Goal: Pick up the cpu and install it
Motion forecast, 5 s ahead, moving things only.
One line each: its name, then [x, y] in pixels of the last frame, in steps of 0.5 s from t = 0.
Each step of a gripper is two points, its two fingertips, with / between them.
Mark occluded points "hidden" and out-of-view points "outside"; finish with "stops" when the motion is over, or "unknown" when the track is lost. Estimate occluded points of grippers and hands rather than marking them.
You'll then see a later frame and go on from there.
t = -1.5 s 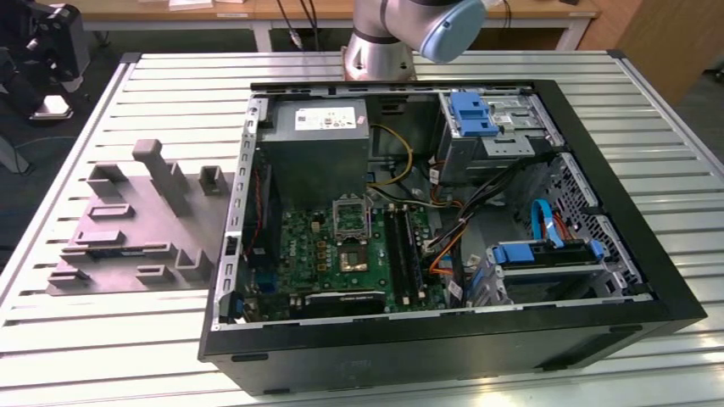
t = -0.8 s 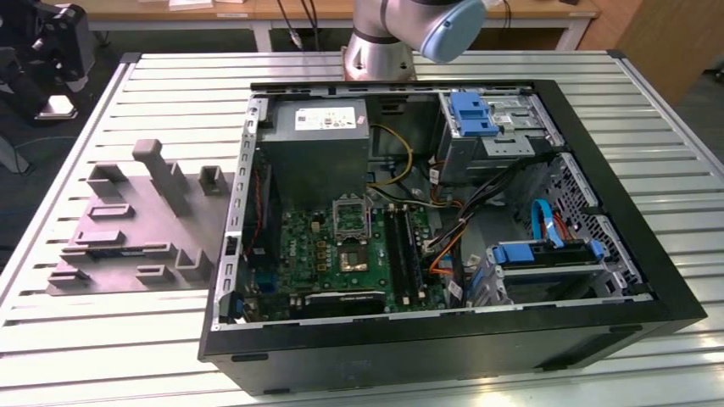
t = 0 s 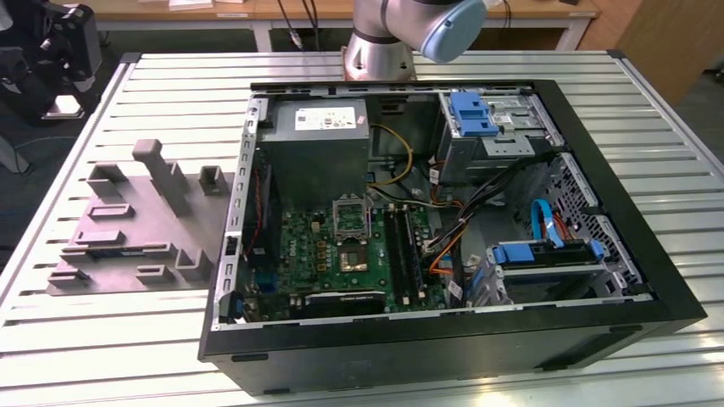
square silver CPU chip: [65, 107] [67, 107] [69, 107] [71, 107] [74, 106] [76, 106] [80, 106] [84, 106] [89, 106] stops
gripper: [95, 116]/[58, 117] [98, 115]/[62, 117] [101, 115]/[65, 117] [103, 115]/[67, 117] [104, 115]/[67, 117] [107, 115]/[70, 117] [109, 115]/[73, 116] [113, 115]/[77, 116] [118, 115]/[81, 116] stops

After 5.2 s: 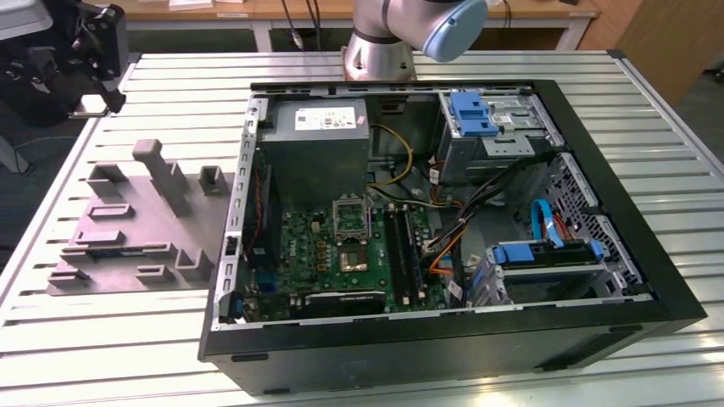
square silver CPU chip: [92, 106] [94, 106] [97, 106] [101, 106] [103, 107] [105, 108] [107, 109] [110, 110] [114, 110] [117, 110] [120, 109]
gripper: [120, 114]/[83, 116] [120, 114]/[84, 116] [127, 114]/[91, 116] [129, 115]/[93, 116] [128, 118]/[91, 120] [128, 119]/[91, 120] [132, 119]/[95, 120] [137, 118]/[100, 120] [140, 118]/[104, 120] [144, 118]/[107, 119] [147, 118]/[110, 119]

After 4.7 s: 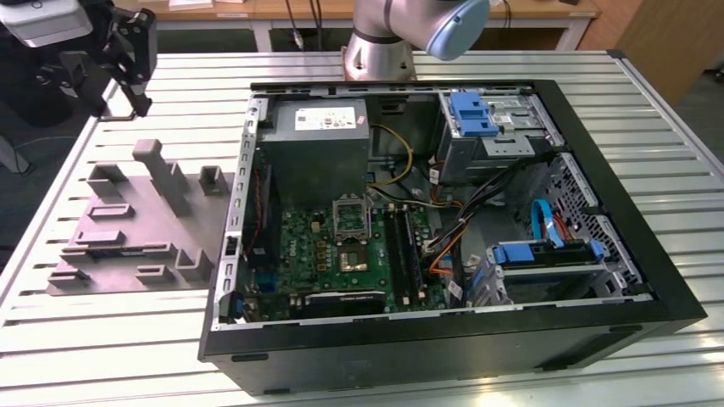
square silver CPU chip: [119, 110] [121, 109] [124, 109] [126, 109] [128, 109] [130, 109] [133, 109] [135, 109] stops
gripper: [145, 118]/[108, 119] [148, 118]/[111, 119] [151, 118]/[114, 119] [153, 118]/[117, 119] [155, 117]/[119, 119] [158, 117]/[121, 119] [160, 117]/[124, 119] [162, 117]/[125, 119] stops

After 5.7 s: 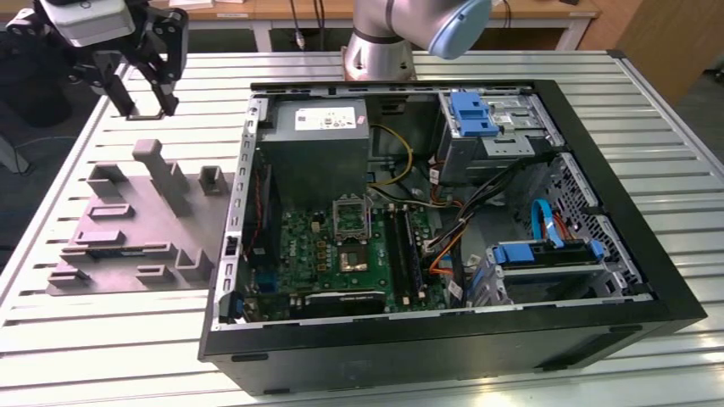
square silver CPU chip: [146, 109] [149, 110] [153, 111] [155, 113] [158, 113] [161, 112] [164, 112] [170, 112] [176, 112] [182, 112] [183, 112]
gripper: [172, 117]/[135, 118] [177, 117]/[141, 118] [178, 120]/[141, 121] [180, 120]/[143, 122] [184, 120]/[147, 122] [187, 120]/[151, 122] [190, 120]/[153, 121] [191, 120]/[154, 121] [201, 119]/[165, 121] [208, 119]/[172, 121] [209, 119]/[173, 121]

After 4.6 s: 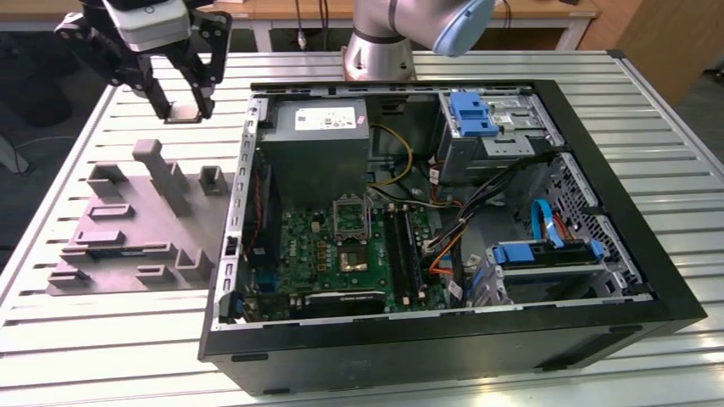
square silver CPU chip: [183, 112] [183, 112] [185, 112] [191, 114] [196, 115] [201, 116] [208, 116] [216, 115] [219, 115] stops
gripper: [208, 119]/[172, 121] [209, 119]/[173, 121] [209, 119]/[173, 121] [209, 122]/[172, 123] [215, 123]/[178, 124] [225, 122]/[189, 124] [234, 122]/[198, 123] [240, 122]/[204, 123] [244, 121]/[208, 123] stops

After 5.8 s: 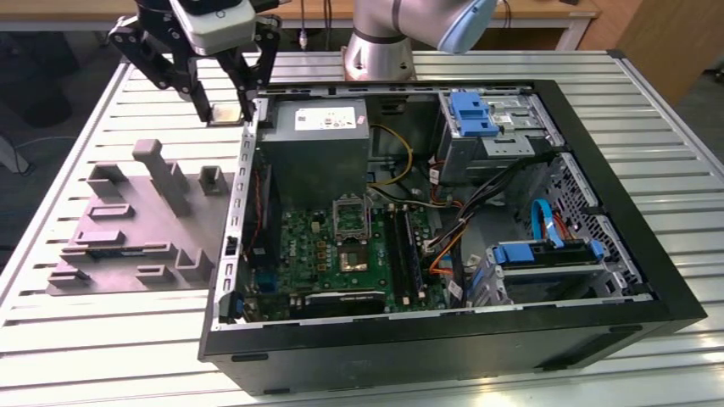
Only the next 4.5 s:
square silver CPU chip: [226, 114] [241, 114] [256, 114] [271, 113] [287, 113] [302, 113] [318, 114] [334, 114] [349, 114] [359, 114]
gripper: [250, 121]/[213, 123] [255, 121]/[219, 123] [276, 120]/[240, 122] [296, 120]/[260, 121] [307, 120]/[272, 121] [325, 120]/[290, 121] [346, 119]/[311, 121] [367, 119]/[332, 120] [377, 119]/[342, 121] [377, 120]/[342, 122]

